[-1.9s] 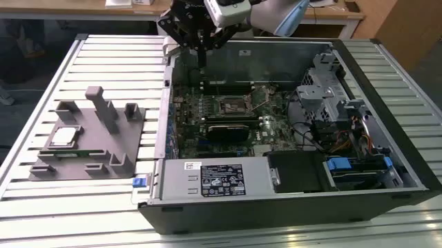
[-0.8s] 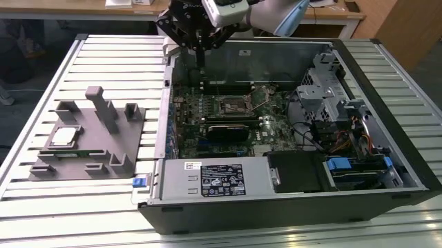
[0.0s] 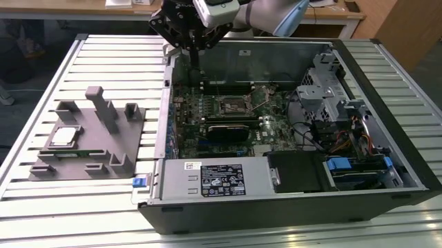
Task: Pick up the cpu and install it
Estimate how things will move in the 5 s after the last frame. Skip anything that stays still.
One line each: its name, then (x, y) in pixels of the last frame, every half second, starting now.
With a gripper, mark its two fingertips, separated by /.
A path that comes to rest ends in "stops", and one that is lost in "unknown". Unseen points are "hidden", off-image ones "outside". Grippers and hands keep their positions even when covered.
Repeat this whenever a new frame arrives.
black two-finger gripper: (193, 67)/(198, 67) (191, 67)/(195, 67) (189, 67)/(193, 67) (186, 67)/(190, 67) (184, 68)/(189, 68) (182, 67)/(186, 67) (180, 67)/(184, 67) (178, 67)/(182, 67) (175, 67)/(179, 67) (172, 68)/(176, 68) (170, 68)/(174, 68)

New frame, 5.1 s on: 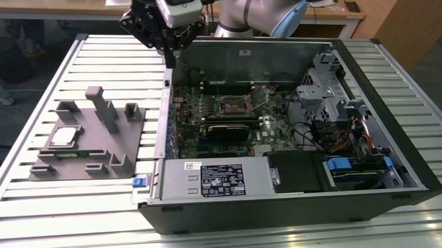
black two-finger gripper: (169, 68)/(173, 68) (167, 68)/(171, 68) (164, 68)/(168, 68) (162, 68)/(166, 68) (159, 68)/(163, 68) (157, 68)/(161, 68) (154, 68)/(158, 68) (151, 68)/(155, 68) (148, 68)/(152, 68) (145, 68)/(149, 68) (142, 68)/(147, 68)

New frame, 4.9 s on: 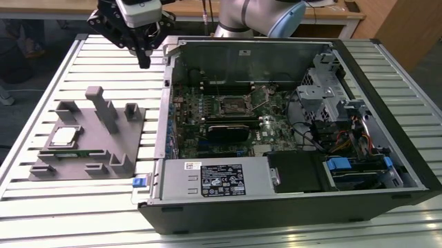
black two-finger gripper: (143, 68)/(147, 68) (140, 68)/(144, 68) (137, 68)/(141, 68) (134, 68)/(138, 68) (131, 68)/(135, 68) (127, 68)/(131, 68) (124, 68)/(128, 68) (121, 68)/(125, 68) (117, 68)/(122, 68) (114, 68)/(118, 68) (110, 68)/(114, 68)

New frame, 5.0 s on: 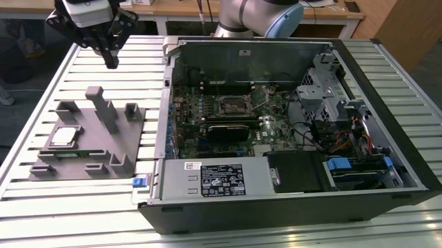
black two-finger gripper: (110, 68)/(114, 68) (106, 68)/(110, 68) (103, 68)/(107, 68) (99, 68)/(103, 68) (95, 68)/(99, 68) (92, 68)/(96, 68) (88, 68)/(92, 68) (84, 68)/(89, 68) (81, 68)/(85, 68) (77, 68)/(81, 68) (73, 68)/(77, 68)

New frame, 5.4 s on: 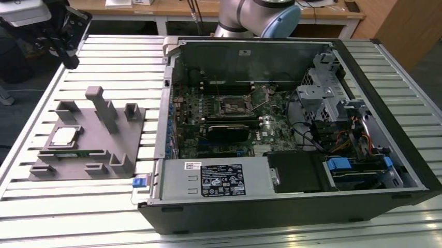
black two-finger gripper: (70, 68)/(74, 68) (66, 68)/(70, 68) (63, 68)/(67, 68) (59, 68)/(63, 68) (55, 68)/(59, 68) (50, 68)/(54, 68) (43, 68)/(47, 68) (36, 69)/(40, 69) (28, 70)/(33, 70) (25, 72)/(29, 72) (23, 75)/(27, 75)

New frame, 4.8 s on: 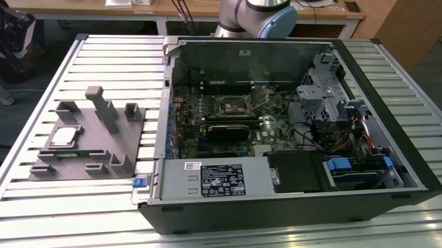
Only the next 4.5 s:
black two-finger gripper: (23, 74)/(28, 74) (22, 76)/(26, 76) (21, 77)/(25, 77) (21, 79)/(25, 79) (21, 79)/(25, 79) (22, 80)/(26, 80) (22, 81)/(26, 81) (23, 82)/(27, 82) stops

